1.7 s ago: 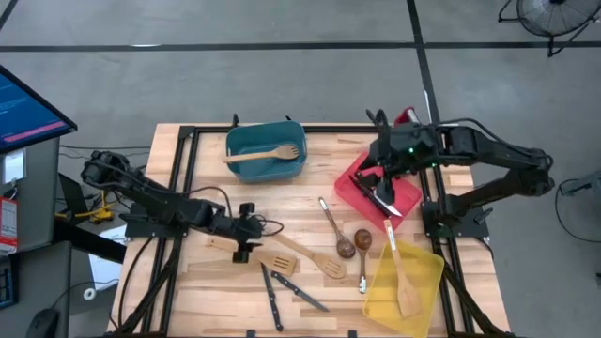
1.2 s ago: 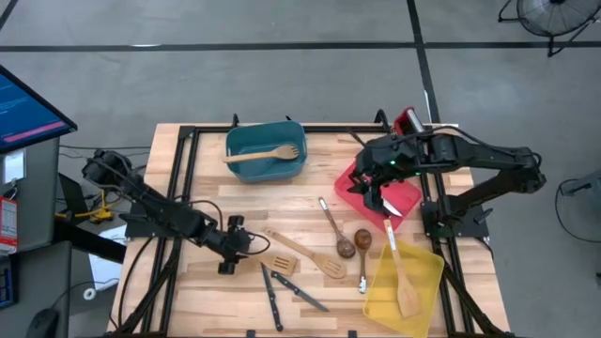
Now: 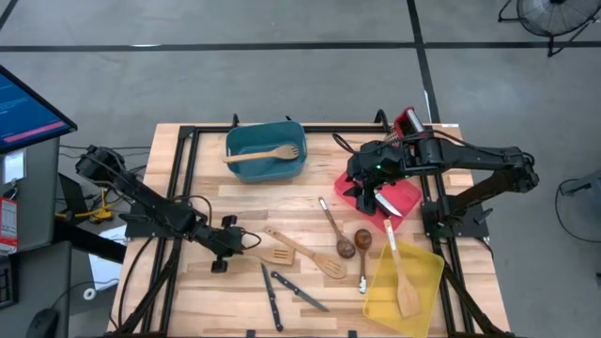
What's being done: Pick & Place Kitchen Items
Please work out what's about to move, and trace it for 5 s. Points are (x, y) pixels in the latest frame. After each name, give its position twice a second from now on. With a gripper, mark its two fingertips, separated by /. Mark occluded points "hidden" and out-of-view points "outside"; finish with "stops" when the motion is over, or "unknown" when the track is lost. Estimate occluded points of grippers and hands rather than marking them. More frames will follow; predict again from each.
slotted wooden spatula: (254, 252) (257, 254) (259, 255) (259, 255) (259, 253) (260, 249) (262, 240) (266, 233) (256, 219) (221, 203) (203, 195)
robot's left gripper: (243, 251)/(243, 253) (249, 244)/(249, 244) (239, 246)/(238, 254) (233, 247)/(231, 259) (232, 247)/(231, 256) (233, 246)/(233, 249) (237, 241)/(237, 244) (240, 241)/(240, 244) (235, 230)/(234, 234) (209, 221)/(206, 225) (209, 220)/(206, 225)
robot's right gripper: (344, 194)/(346, 181) (347, 195)/(349, 182) (348, 200)/(349, 186) (348, 200)/(349, 186) (348, 199)/(349, 186) (348, 200)/(349, 186) (348, 200)/(349, 186) (351, 201)/(352, 187) (359, 206)/(359, 192) (359, 215)/(359, 200) (348, 218)/(347, 202)

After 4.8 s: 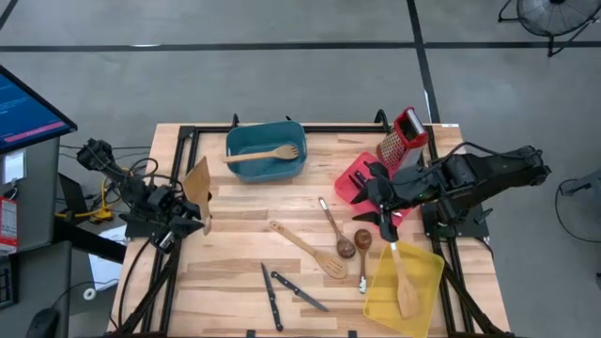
slotted wooden spatula: (200, 194) (208, 195) (217, 196) (225, 197) (232, 200) (244, 202) (260, 200) (271, 194) (281, 192) (287, 200) (294, 216)
robot's left gripper: (208, 220)/(205, 225) (213, 215)/(210, 220) (224, 217)/(221, 222) (235, 216)/(232, 221) (239, 217)/(237, 222) (247, 214)/(245, 219) (262, 214)/(259, 219) (262, 213)/(260, 218) (268, 203)/(263, 214) (279, 183)/(277, 196) (275, 169)/(270, 175)
robot's right gripper: (352, 218)/(351, 202) (330, 214)/(329, 198) (288, 212)/(286, 195) (265, 215)/(261, 197) (257, 218)/(252, 200) (254, 217)/(248, 199) (257, 224)/(250, 207) (254, 215)/(253, 213) (276, 196)/(275, 193) (290, 191)/(289, 188) (299, 194)/(298, 191)

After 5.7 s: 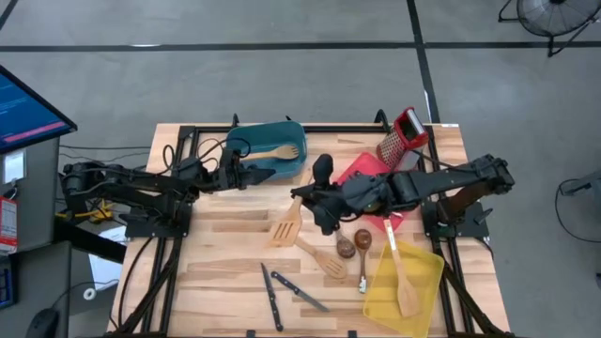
slotted wooden spatula: (294, 210) (290, 214) (287, 210) (287, 207) (288, 208) (288, 211) (284, 214) (280, 217) stops
robot's left gripper: (275, 171)/(268, 171) (275, 169)/(268, 169) (275, 168)/(267, 167) (282, 175)/(274, 173) (292, 177)/(286, 172) (296, 174)/(289, 169) (298, 180)/(291, 174) (298, 180)/(292, 173) (298, 180)/(293, 175) (296, 178)/(295, 177) (295, 176)/(294, 175)
robot's right gripper: (292, 194)/(292, 191) (283, 197)/(282, 194) (281, 192)/(281, 189) (281, 190)/(281, 188) (285, 190)/(285, 188) (286, 192)/(285, 190) (287, 191)/(286, 189) (282, 195)/(281, 193) (280, 197)/(279, 195) stops

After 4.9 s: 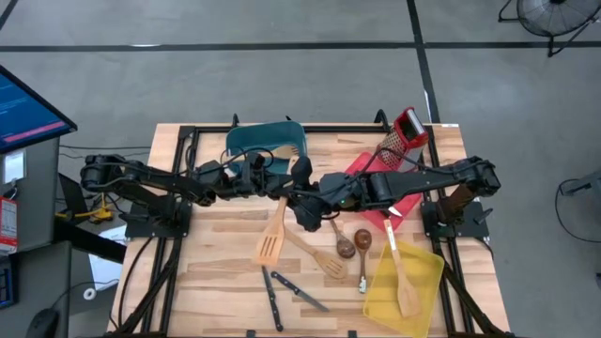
slotted wooden spatula: (279, 214) (280, 215) (281, 215) (282, 211) (283, 207) (283, 207) (283, 207) (284, 207) (286, 204) (289, 198) (291, 194)
robot's right gripper: (277, 198)/(276, 193) (278, 199)/(275, 191) (279, 199)/(275, 183) (281, 198)/(277, 183) (296, 203)/(292, 186) (308, 202)/(306, 183) (330, 211)/(328, 191) (320, 218)/(322, 202) (324, 203)/(327, 193) (324, 180)/(326, 169) (326, 180)/(326, 166)

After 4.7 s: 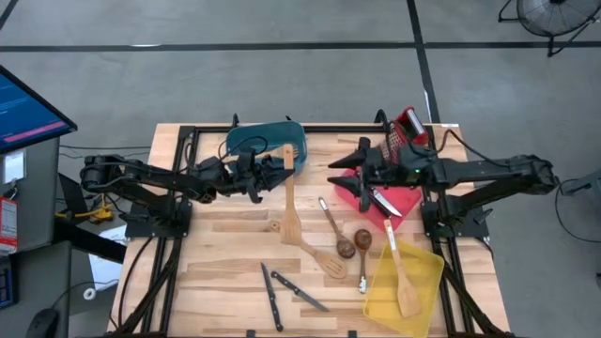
slotted wooden spatula: (290, 196) (291, 192) (294, 187) (288, 175) (279, 162) (279, 167) (285, 185) (292, 205) stops
robot's left gripper: (294, 169)/(294, 170) (297, 174)/(297, 175) (303, 187)/(303, 188) (302, 190)/(303, 191) (303, 193)/(303, 193) (302, 201)/(302, 201) (300, 188)/(300, 188) (300, 184)/(299, 185) (301, 183)/(301, 183) (301, 179)/(301, 179) (302, 173)/(302, 173)
robot's right gripper: (327, 179)/(328, 166) (323, 179)/(323, 165) (322, 183)/(323, 165) (333, 189)/(332, 170) (335, 190)/(334, 171) (335, 190)/(334, 171) (335, 190)/(334, 171) (334, 191)/(334, 172) (334, 194)/(333, 176) (322, 172)/(324, 158) (313, 174)/(314, 159)

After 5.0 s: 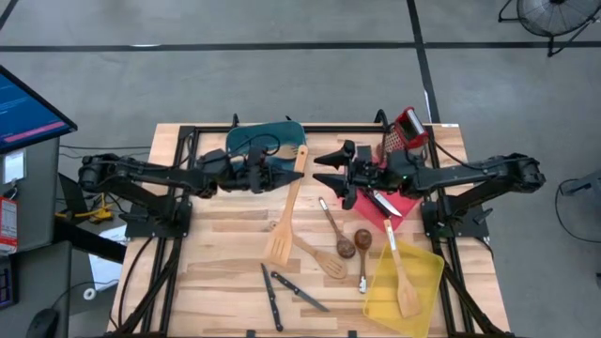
slotted wooden spatula: (288, 208) (290, 203) (292, 198) (293, 196) (294, 196) (294, 196) (305, 191) (319, 185) (334, 178) (355, 171) (363, 156)
robot's right gripper: (313, 174)/(314, 159) (313, 164)/(315, 149) (313, 163)/(315, 148) (304, 160)/(308, 146) (299, 159)/(303, 144) (290, 163)/(293, 149) (292, 158)/(292, 155) (295, 159)/(296, 157) (332, 162)/(332, 159) (342, 177)/(342, 174) (337, 178)/(337, 177)

